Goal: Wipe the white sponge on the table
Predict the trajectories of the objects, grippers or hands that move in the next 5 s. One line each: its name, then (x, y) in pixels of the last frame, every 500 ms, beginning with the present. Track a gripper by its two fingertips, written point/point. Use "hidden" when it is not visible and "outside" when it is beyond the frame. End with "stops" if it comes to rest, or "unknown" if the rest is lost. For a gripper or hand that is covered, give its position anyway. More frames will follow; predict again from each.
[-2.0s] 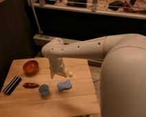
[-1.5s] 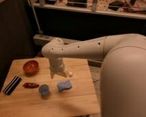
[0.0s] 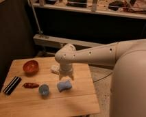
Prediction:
robot's right gripper: (59, 78)/(73, 77) (62, 81)/(75, 80) (63, 84)/(76, 83) (62, 83)/(75, 82) (62, 83)/(74, 83) (63, 83)/(75, 83) (64, 83)/(76, 83) (63, 84)/(74, 84) (67, 85)/(70, 85) stops

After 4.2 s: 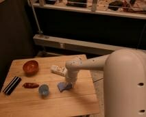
blue-gray sponge: (65, 86) (63, 86) (63, 88) (67, 94) (71, 100) (78, 91) (79, 85) (76, 82) (70, 82) (65, 85) (62, 90)
robot's right gripper: (68, 85)/(70, 85) (68, 85)/(70, 84) (66, 85)/(69, 85) (69, 91)/(71, 90) (77, 97)/(79, 96) (82, 88)/(85, 88) (83, 82)/(86, 82) (79, 80)/(82, 80) (72, 80)/(74, 80) (65, 81)/(67, 80) (62, 84)/(64, 83)

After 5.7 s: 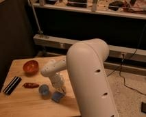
blue-gray sponge: (58, 96) (62, 101) (69, 102) (75, 98) (76, 92) (78, 87) (73, 83) (67, 82) (61, 84) (58, 90) (59, 99)
robot's right gripper: (62, 92)/(64, 91) (68, 96)/(70, 95) (74, 96)/(76, 95) (81, 92)/(83, 92) (84, 88)/(86, 87) (82, 83)/(84, 83) (78, 79)/(80, 78) (70, 77)/(72, 77) (64, 80)/(66, 79) (61, 88)/(63, 87) (64, 96)/(66, 95)

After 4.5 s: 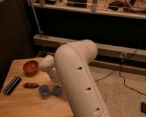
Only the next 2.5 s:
blue-gray sponge: (58, 90) (59, 99) (66, 103) (75, 99) (81, 90) (80, 83)
robot's right gripper: (61, 88)/(63, 87) (64, 96)/(66, 95) (72, 98)/(74, 97) (81, 94)/(83, 93) (86, 84)/(88, 83) (84, 80)/(87, 80)

